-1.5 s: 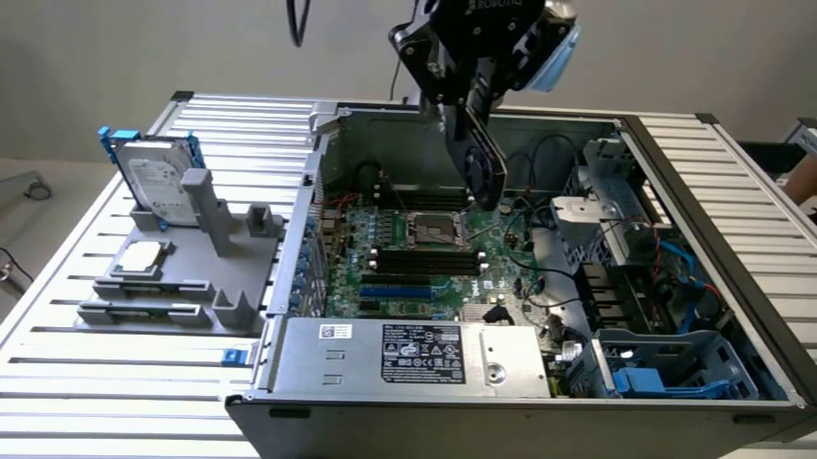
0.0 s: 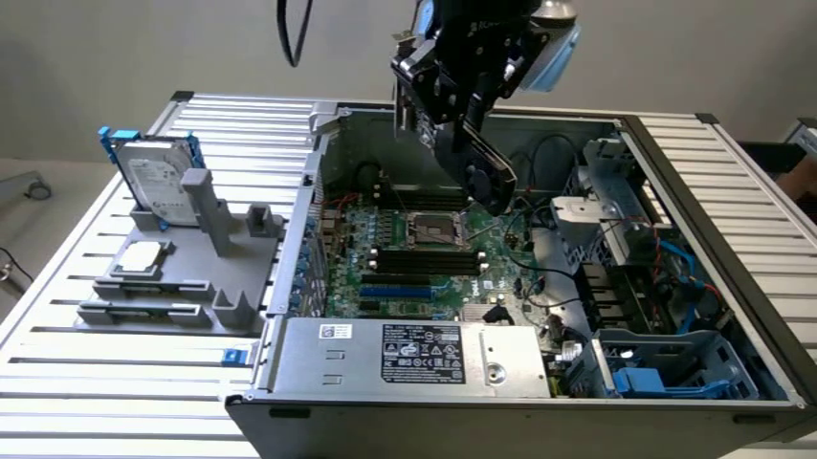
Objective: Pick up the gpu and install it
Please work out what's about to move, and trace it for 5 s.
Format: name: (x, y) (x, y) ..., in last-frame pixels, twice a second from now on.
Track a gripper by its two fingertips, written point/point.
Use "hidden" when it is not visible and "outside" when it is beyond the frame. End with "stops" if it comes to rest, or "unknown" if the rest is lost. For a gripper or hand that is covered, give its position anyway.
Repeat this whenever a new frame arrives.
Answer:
graphics card: (463, 153) (459, 156) (455, 159) (451, 161) (448, 165) (444, 168) (440, 173) (437, 178) (435, 184) (433, 190) (431, 195)
gripper: (463, 140)/(449, 146) (460, 144)/(447, 151) (457, 148)/(446, 156) (455, 152)/(444, 161) (452, 157)/(443, 167) (449, 162)/(442, 172) (447, 167)/(440, 178) (444, 172)/(439, 183) (442, 177)/(438, 188) (439, 181)/(438, 193) (437, 186)/(437, 198)

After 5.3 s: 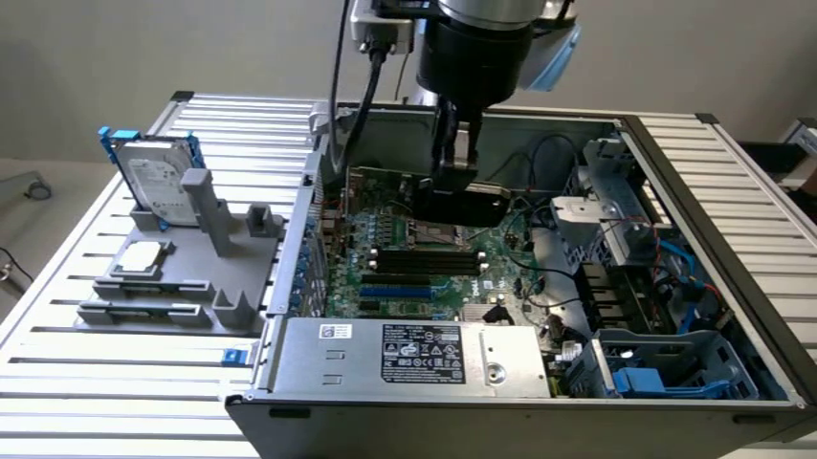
graphics card: (430, 199) (427, 205) (424, 211) (421, 217) (419, 223) (415, 231) (411, 239) (409, 242) (406, 245) (404, 250) (403, 256)
gripper: (437, 190)/(437, 202) (436, 195)/(436, 207) (431, 200)/(431, 212) (426, 206)/(426, 218) (421, 214)/(422, 226) (418, 224)/(419, 236) (411, 231)/(412, 244) (410, 234)/(410, 246) (410, 237)/(410, 249) (408, 244)/(408, 256) (406, 250)/(406, 262)

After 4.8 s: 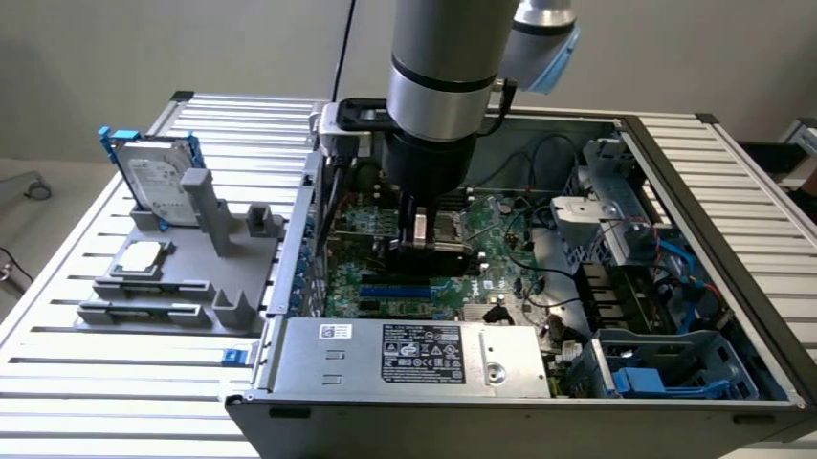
gripper: (407, 247)/(407, 260) (405, 253)/(405, 265) (404, 259)/(404, 271) stops

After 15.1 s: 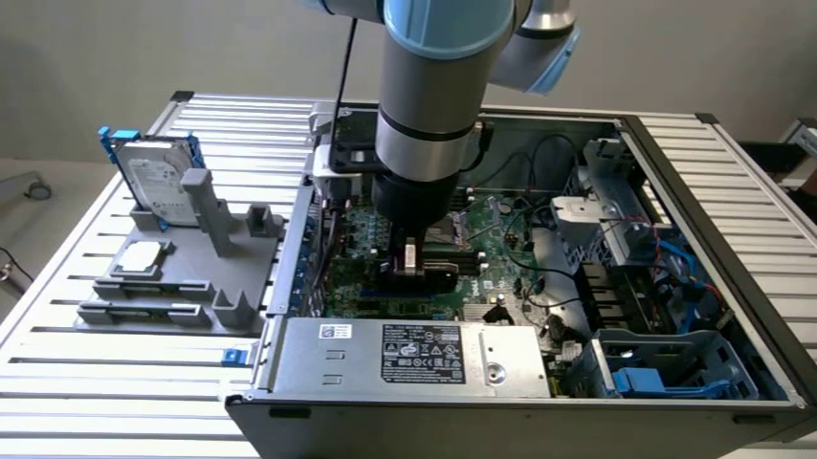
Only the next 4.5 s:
gripper: (397, 268)/(398, 280) (397, 268)/(398, 280) (397, 268)/(398, 280) (397, 269)/(397, 281) (397, 270)/(397, 282) (397, 270)/(397, 282) (397, 266)/(398, 283) (397, 256)/(398, 284) (397, 242)/(399, 273) (398, 230)/(400, 261)

